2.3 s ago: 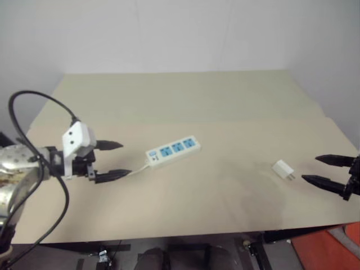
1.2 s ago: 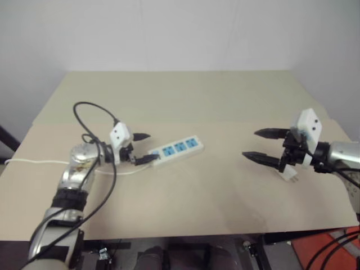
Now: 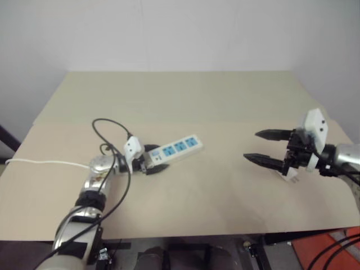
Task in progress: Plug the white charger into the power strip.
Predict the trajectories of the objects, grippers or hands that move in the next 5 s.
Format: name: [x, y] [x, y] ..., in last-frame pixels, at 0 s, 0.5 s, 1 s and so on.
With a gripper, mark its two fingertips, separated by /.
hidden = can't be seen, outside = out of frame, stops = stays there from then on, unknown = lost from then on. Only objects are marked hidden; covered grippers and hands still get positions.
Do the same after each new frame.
white power strip with blue sockets: [176, 151] [176, 152] [177, 153] [184, 162] [196, 175] [199, 177] [199, 177] [198, 177] [196, 177] stops
white charger: [287, 172] [286, 172] [286, 172] [287, 172] [289, 173] [288, 172] [288, 172] [287, 172] [285, 171] [283, 170] [280, 169]
left gripper: [161, 146]/[169, 165] [159, 149]/[168, 168] [158, 150]/[166, 167] [164, 157]/[171, 175] [175, 165]/[178, 185] [179, 166]/[181, 187] [178, 166]/[181, 187] [177, 166]/[180, 187] [176, 167]/[179, 188] stops
right gripper: [255, 134]/[243, 155] [256, 130]/[244, 151] [255, 130]/[244, 150] [260, 128]/[247, 148] [277, 126]/[262, 146] [282, 136]/[275, 144] [284, 147]/[281, 150] [283, 156]/[279, 161] [279, 161]/[272, 168] [277, 163]/[269, 171] [274, 163]/[268, 169]

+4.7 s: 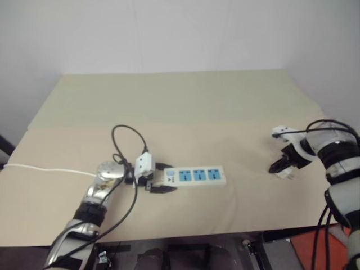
white power strip with blue sockets: [195, 177] [194, 177] [193, 177] [192, 177] [190, 178] [190, 178] [190, 178] [188, 179] stops
white charger: [282, 169] [278, 168] [233, 163] [189, 157] [176, 161] [178, 165] [181, 166] [179, 167] stops
left gripper: [174, 167]/[177, 188] [173, 167]/[177, 188] [172, 167]/[175, 188] [171, 166]/[174, 187] [169, 166]/[172, 188] [169, 167]/[173, 189] [169, 168]/[173, 189] [168, 168]/[171, 189] stops
right gripper: [277, 164]/[269, 172] [273, 162]/[267, 168] [229, 157]/[224, 164] [184, 152]/[182, 160] [172, 155]/[169, 164] [174, 159]/[171, 168] [177, 160]/[175, 170] [176, 161]/[174, 171] [175, 161]/[173, 172] [175, 161]/[173, 175] [176, 161]/[174, 179]

